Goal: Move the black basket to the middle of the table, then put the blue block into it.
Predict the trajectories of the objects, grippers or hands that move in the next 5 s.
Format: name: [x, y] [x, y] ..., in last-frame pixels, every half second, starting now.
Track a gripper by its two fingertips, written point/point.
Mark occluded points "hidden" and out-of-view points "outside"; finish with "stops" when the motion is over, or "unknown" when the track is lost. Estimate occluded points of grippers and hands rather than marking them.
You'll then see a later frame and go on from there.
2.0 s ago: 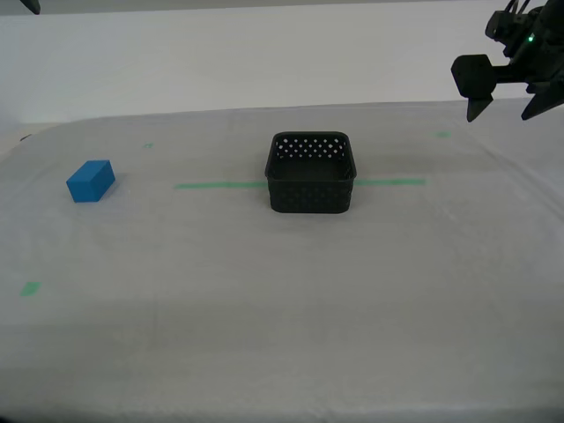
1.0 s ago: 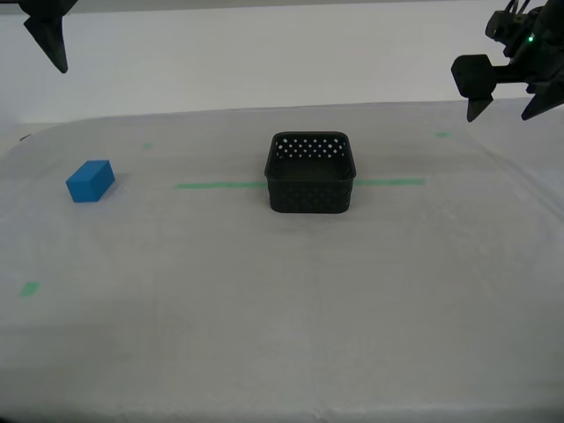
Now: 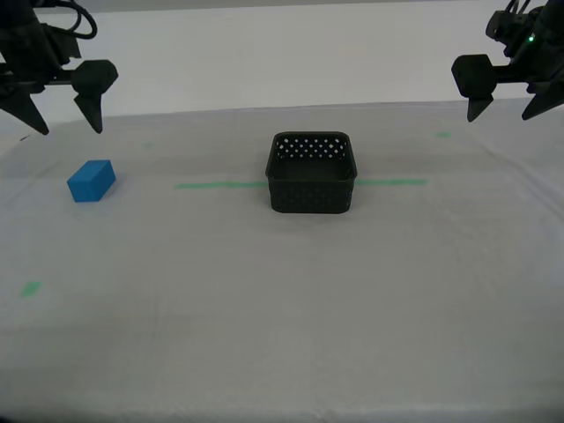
blue block: [91, 181] [91, 181] [91, 181] [91, 181] [91, 181] [91, 181] [93, 181] [93, 174] [99, 162] [124, 135] [155, 113]
left gripper: [47, 134]/[100, 133] [65, 163]/[113, 162] [67, 160]/[114, 160] [72, 172]/[119, 169] [72, 182]/[120, 181] [74, 184]/[121, 182] [78, 183]/[116, 182] [78, 176]/[110, 176] [82, 164]/[111, 164] [108, 138]/[138, 137] [139, 117]/[169, 115]

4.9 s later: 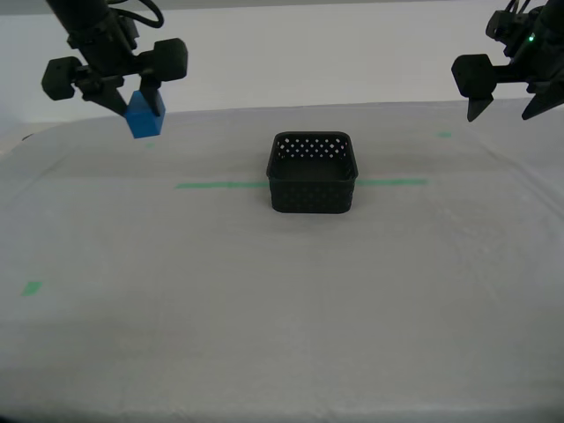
blue block: [144, 114] [193, 112] [230, 103] [255, 110] [280, 116] [297, 137] [304, 146] [305, 167] stops
left gripper: [129, 117]/[159, 115] [178, 118]/[208, 115] [214, 109]/[246, 105] [240, 116]/[270, 112] [265, 122]/[294, 120] [283, 140]/[310, 138] [291, 148]/[318, 147] [288, 150]/[323, 148] [282, 156]/[330, 153] [278, 151]/[328, 148] [264, 122]/[317, 121]

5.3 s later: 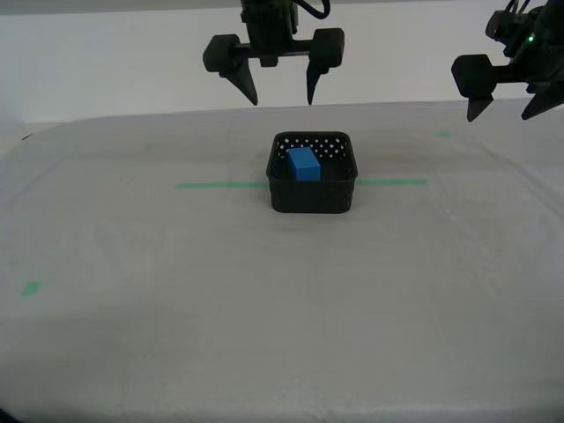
left gripper: [256, 105]/[310, 105] [203, 110]/[258, 110] [151, 116]/[206, 114] [128, 124]/[182, 121] [124, 133]/[176, 130] [120, 140]/[171, 137] stops

